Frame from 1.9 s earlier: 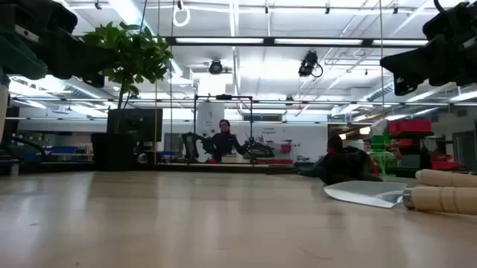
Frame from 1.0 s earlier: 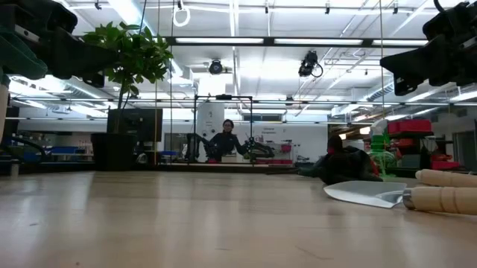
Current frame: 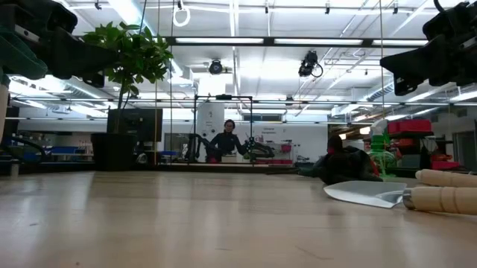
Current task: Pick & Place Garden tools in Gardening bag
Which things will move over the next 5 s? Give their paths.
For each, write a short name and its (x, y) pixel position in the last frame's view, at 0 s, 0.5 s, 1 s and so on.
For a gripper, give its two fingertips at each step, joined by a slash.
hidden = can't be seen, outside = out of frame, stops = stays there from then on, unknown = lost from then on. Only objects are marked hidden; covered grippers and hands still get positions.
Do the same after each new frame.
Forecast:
robot's right gripper: (384, 62)/(383, 63) (384, 62)/(383, 63) (384, 62)/(383, 63) (384, 62)/(383, 63) (384, 62)/(383, 63) (379, 65)/(378, 66) (379, 65)/(378, 66) (381, 53)/(379, 54) (382, 32)/(382, 32) (384, 7)/(384, 7) outside

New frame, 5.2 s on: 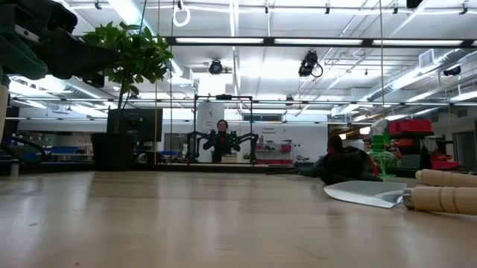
robot's right gripper: outside outside outside outside outside outside outside (363, 4)/(363, 4) (357, 26)/(357, 26) (353, 40)/(354, 41) (350, 56)/(352, 57)

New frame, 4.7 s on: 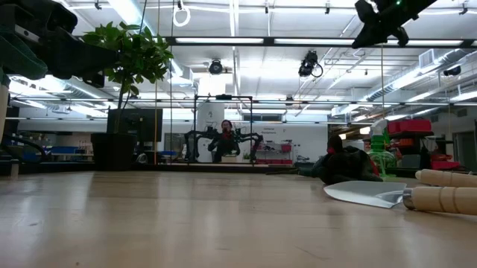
robot's right gripper: (351, 47)/(353, 48) (349, 57)/(352, 59) (347, 61)/(357, 64) (347, 74)/(364, 81) (348, 79)/(369, 86) (354, 77)/(376, 84) (369, 98)/(390, 102) (380, 121)/(402, 120) (383, 131)/(404, 128) (382, 127)/(404, 122) (378, 140)/(400, 136)

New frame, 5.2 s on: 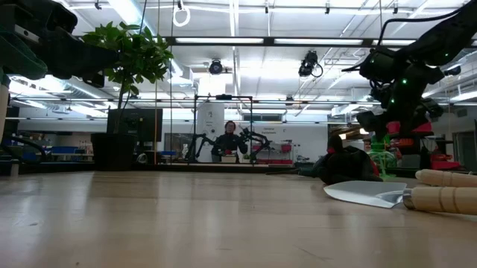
robot's right gripper: (379, 140)/(399, 135) (378, 139)/(398, 135) (376, 137)/(396, 134) (377, 137)/(397, 134) (374, 140)/(395, 138) (373, 142)/(393, 139) (376, 141)/(389, 140) (381, 141)/(384, 141) (381, 140)/(381, 140) (374, 129)/(374, 129) (354, 109)/(354, 109)

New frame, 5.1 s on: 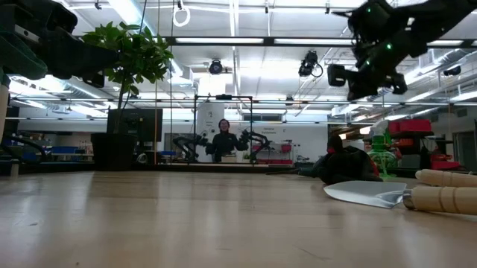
robot's right gripper: (348, 99)/(348, 99) (341, 60)/(341, 60) (341, 61)/(342, 62) (355, 97)/(368, 100) (340, 102)/(357, 109) (355, 94)/(374, 97) (367, 96)/(388, 97) (373, 103)/(394, 103) (372, 114)/(391, 113) (369, 123)/(388, 122) (372, 125)/(385, 124)

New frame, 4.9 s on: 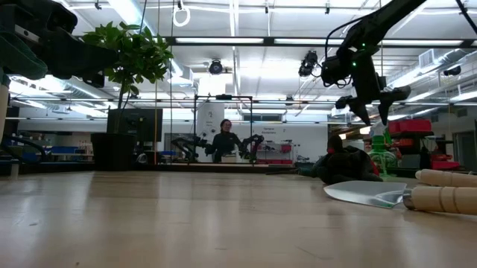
green spray bottle: (382, 152) (382, 152) (382, 152) (380, 149) (370, 139) (353, 123) (335, 101) (317, 80) (298, 67) (281, 52) (279, 40)
robot's right gripper: (371, 125)/(386, 124) (375, 125)/(382, 125) (377, 125)/(381, 125) (376, 123)/(380, 123) (373, 112)/(377, 112) (354, 93)/(357, 93) (336, 69)/(339, 70) (321, 52)/(323, 53) (305, 39)/(306, 40) (293, 20)/(293, 21) (291, 4)/(291, 7)

